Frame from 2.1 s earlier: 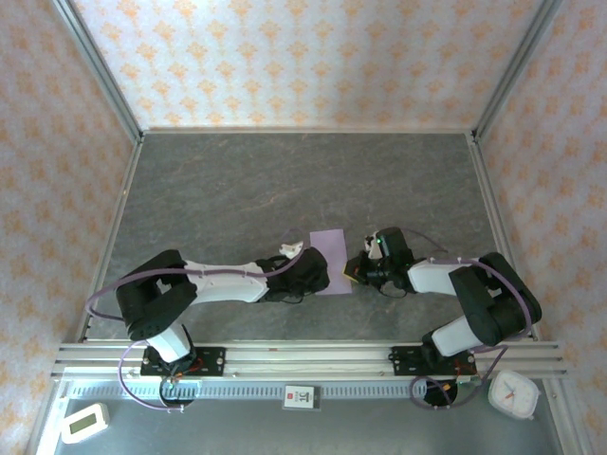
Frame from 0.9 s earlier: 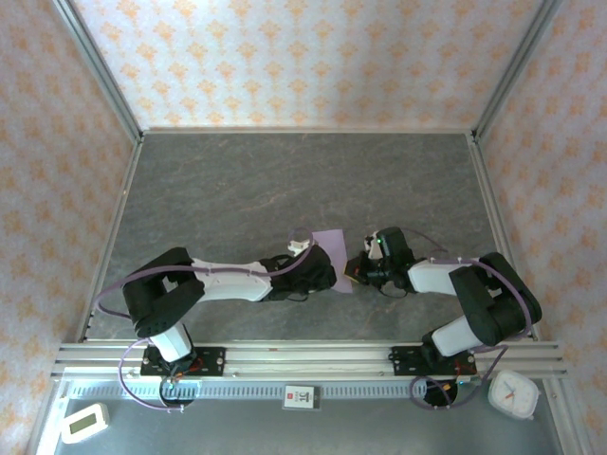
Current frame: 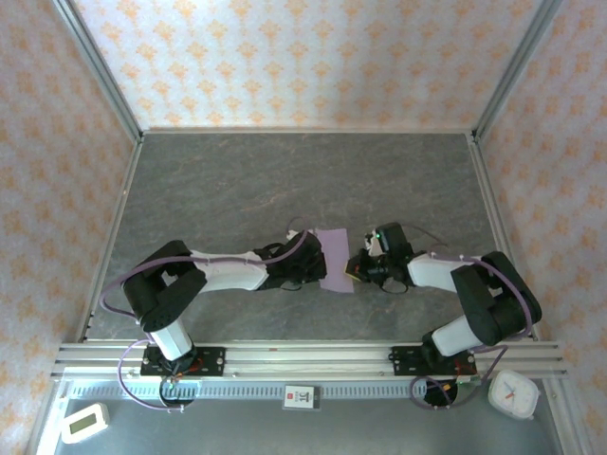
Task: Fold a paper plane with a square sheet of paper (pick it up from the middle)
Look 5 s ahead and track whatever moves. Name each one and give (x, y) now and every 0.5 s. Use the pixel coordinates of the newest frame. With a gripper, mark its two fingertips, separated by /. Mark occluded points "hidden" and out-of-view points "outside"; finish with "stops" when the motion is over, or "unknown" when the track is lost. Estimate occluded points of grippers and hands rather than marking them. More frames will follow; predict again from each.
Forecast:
purple paper sheet: (333, 260) (343, 258) (344, 266) stops
robot's left gripper: (324, 269)/(324, 269) (333, 265)/(333, 265) (333, 275)/(333, 275) (325, 280)/(325, 279) (325, 277)/(325, 277) (327, 277)/(327, 276) (326, 277)/(326, 276) (316, 275)/(323, 268) (329, 228)/(332, 227) (339, 246)/(339, 246) (334, 250)/(335, 250)
robot's right gripper: (346, 271)/(346, 271) (343, 253)/(351, 256) (334, 271)/(349, 272) (331, 288)/(345, 286) (330, 288)/(344, 287) (328, 287)/(343, 286) (333, 285)/(336, 284) stops

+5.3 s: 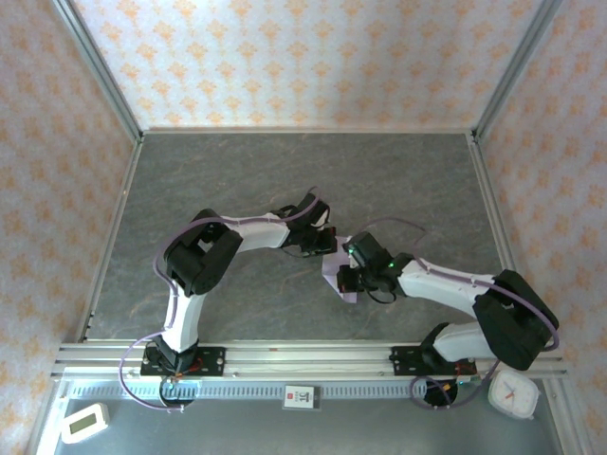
robot's left gripper: (334, 250)/(334, 250) (333, 250)/(333, 250) (332, 249)/(333, 249) (332, 249)/(332, 249) (331, 249)/(332, 249) (331, 250)/(332, 249) (331, 250)/(331, 250) (331, 250)/(331, 250) (331, 249)/(331, 249) (327, 238)/(327, 238) (324, 264)/(325, 264)

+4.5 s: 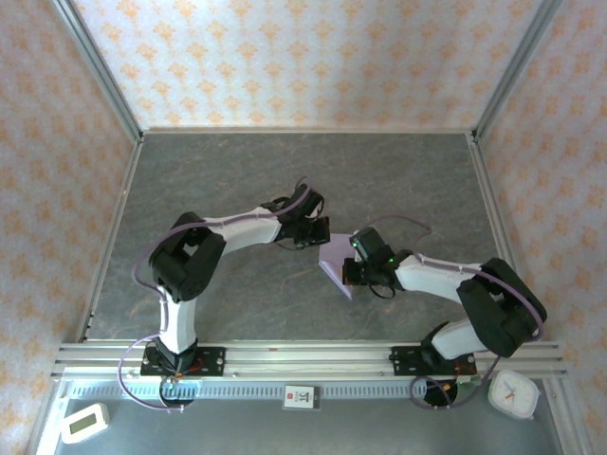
robot's left gripper: (327, 239)/(327, 239) (324, 264)/(325, 264) (334, 264)/(335, 264) (335, 266)/(335, 266) (330, 270)/(330, 270) (328, 258)/(328, 258) (337, 236)/(338, 236) (332, 249)/(332, 249) stops

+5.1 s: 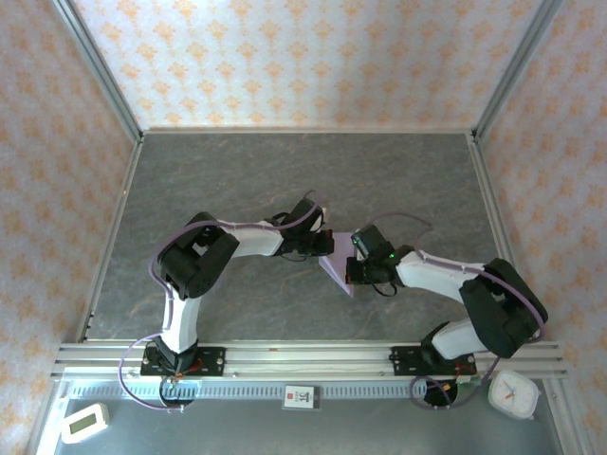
robot's left gripper: (332, 249)/(332, 249) (332, 249)/(332, 249) (332, 249)/(332, 249) (332, 249)/(332, 249) (329, 239)/(329, 239) (332, 261)/(333, 261) (334, 264)/(335, 264) (327, 267)/(327, 267) (330, 253)/(330, 253) (324, 260)/(324, 260) (337, 269)/(337, 269)

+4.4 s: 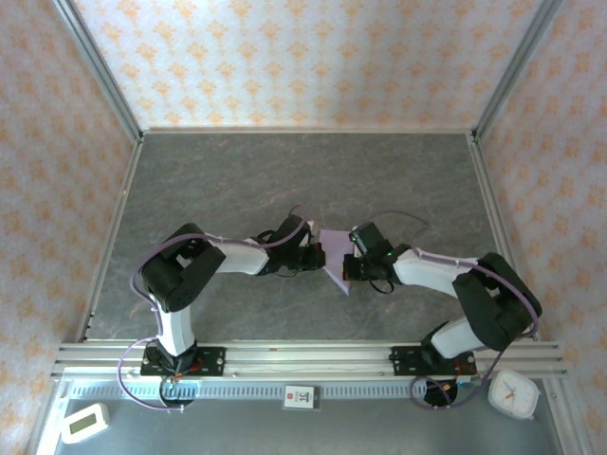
robot's left gripper: (324, 260)/(324, 260) (335, 263)/(335, 263) (333, 276)/(334, 276) (338, 257)/(338, 257) (331, 262)/(331, 262) stops
robot's right gripper: (347, 270)/(348, 270) (347, 270)/(348, 270) (347, 271)/(347, 271) (346, 270)/(347, 270) (346, 270)/(347, 270) (343, 268)/(351, 268) (337, 268)/(338, 268) (330, 276)/(331, 276) (335, 282)/(335, 282) (347, 292)/(347, 292) (358, 300)/(358, 300)

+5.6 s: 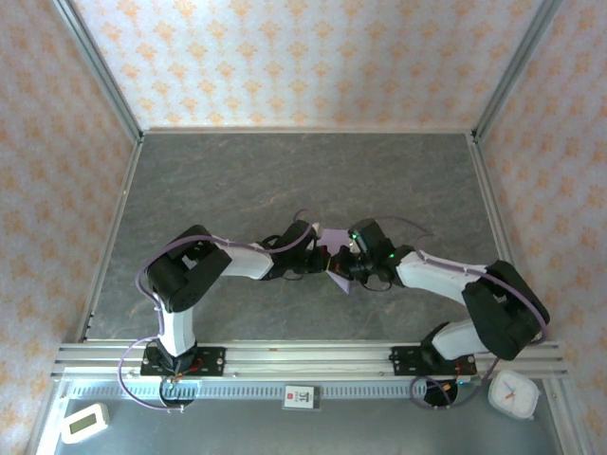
robot's left gripper: (329, 262)/(329, 262) (329, 262)/(329, 262) (325, 259)/(326, 259) (340, 268)/(340, 267) (335, 271)/(335, 271) (326, 260)/(326, 260) (307, 248)/(307, 248) (309, 244)/(309, 244) (321, 256)/(322, 256) stops
robot's right gripper: (329, 269)/(330, 269) (340, 280)/(340, 281) (341, 281)/(341, 282) (341, 282)/(341, 282) (341, 282)/(342, 282) (342, 282)/(342, 282) (342, 280)/(342, 280) (341, 280)/(342, 280) (340, 278)/(341, 279) (330, 267)/(331, 267) (331, 275)/(331, 275)

